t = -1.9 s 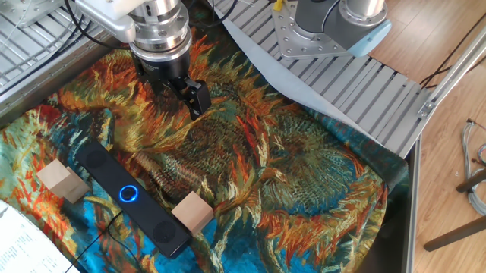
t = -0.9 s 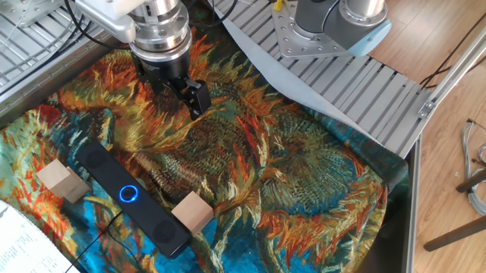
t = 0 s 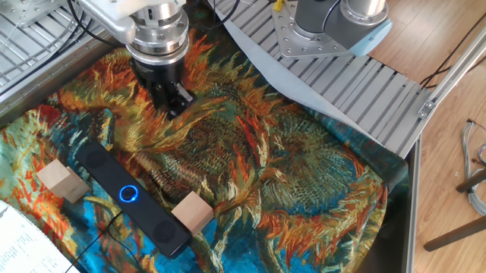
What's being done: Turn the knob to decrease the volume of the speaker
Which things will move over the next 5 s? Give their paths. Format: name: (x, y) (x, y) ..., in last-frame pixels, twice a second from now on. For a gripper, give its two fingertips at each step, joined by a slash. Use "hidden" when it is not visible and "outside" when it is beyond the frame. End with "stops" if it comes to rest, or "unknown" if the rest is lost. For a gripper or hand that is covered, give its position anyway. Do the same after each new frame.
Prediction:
gripper: (168, 109)/(167, 109) (170, 115)/(169, 114) (173, 117)/(172, 116) (165, 128)/(164, 127) (161, 140)/(161, 140) (149, 150)/(148, 150) (144, 154)/(142, 153) (155, 166)/(144, 158) (157, 174)/(141, 167) (144, 172)/(126, 166) (138, 174)/(119, 169)

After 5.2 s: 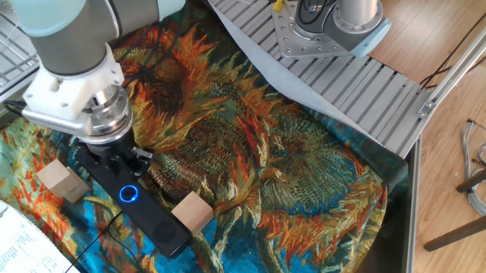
gripper: (138, 177)/(119, 172) (140, 181)/(117, 175) (140, 181)/(118, 175) (144, 181)/(123, 174) (143, 186)/(122, 179) (142, 190)/(120, 185) (140, 193)/(119, 190) (140, 195)/(117, 192) (139, 192)/(117, 190) (140, 191)/(119, 189) (143, 191)/(123, 190)

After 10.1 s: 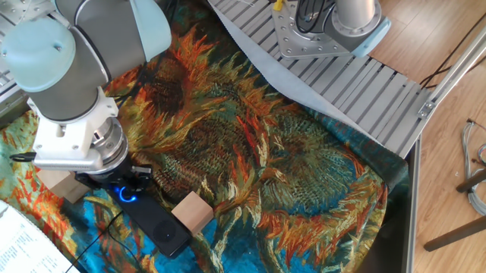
black speaker with blue-lit knob: (133, 199) (133, 198) (133, 198) (132, 197) (129, 199) (127, 200) (125, 202) (126, 206) (127, 211) stops
gripper: (139, 193)/(119, 193) (138, 194)/(123, 194) (137, 193)/(126, 193) (135, 191)/(124, 192) (131, 193)/(122, 195) (128, 194)/(119, 197) (128, 194)/(121, 197) (126, 199)/(121, 204) (127, 203)/(123, 208) (132, 195)/(116, 218) (124, 195)/(111, 211)

